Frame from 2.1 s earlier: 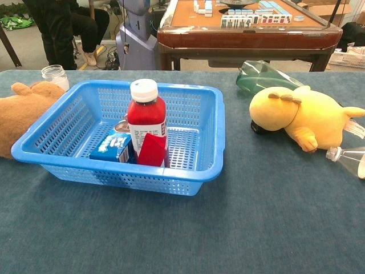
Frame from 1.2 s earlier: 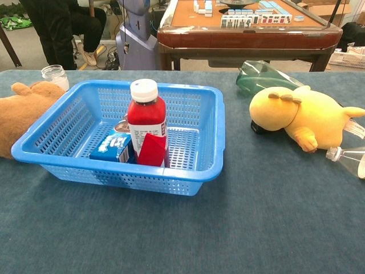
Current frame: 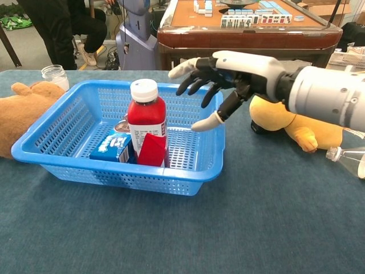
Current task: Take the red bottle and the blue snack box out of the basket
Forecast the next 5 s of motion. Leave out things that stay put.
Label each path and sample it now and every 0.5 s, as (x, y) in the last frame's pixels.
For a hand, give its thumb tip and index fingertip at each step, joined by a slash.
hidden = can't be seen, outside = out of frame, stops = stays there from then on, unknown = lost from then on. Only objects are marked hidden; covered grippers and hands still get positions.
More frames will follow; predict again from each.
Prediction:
red bottle with white cap: (149, 129) (149, 129) (148, 90) (217, 11) (240, 33) (230, 69) (225, 78) stops
left robot hand: outside outside outside outside outside outside outside outside (17, 106)/(60, 63) (79, 127)/(121, 94) (86, 136)/(133, 106)
right robot hand: (193, 128)/(170, 76) (148, 140)/(133, 87) (138, 87)/(132, 58) outside (233, 24)/(233, 7) (223, 60)/(225, 33) (234, 50)/(237, 17) (265, 15)/(270, 0) outside outside outside

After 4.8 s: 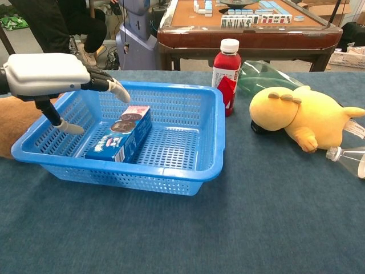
blue snack box: (121, 140) (121, 140) (121, 140) (122, 141) (123, 134) (111, 84) (65, 47) (21, 47) (7, 60) (9, 64) (14, 83)
left robot hand: (83, 131)/(128, 100) (91, 143)/(141, 115) (93, 146)/(142, 127) (97, 150)/(141, 137) (102, 142)/(137, 129) (96, 98)/(124, 75) (55, 63)/(71, 34) (17, 62)/(19, 31) (1, 72)/(3, 44) (0, 75)/(10, 48) (0, 81)/(6, 57)

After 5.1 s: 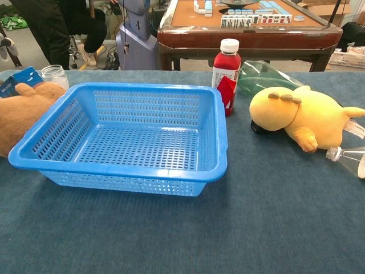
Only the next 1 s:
left robot hand: (0, 83)/(5, 59) (18, 64)/(25, 38) outside

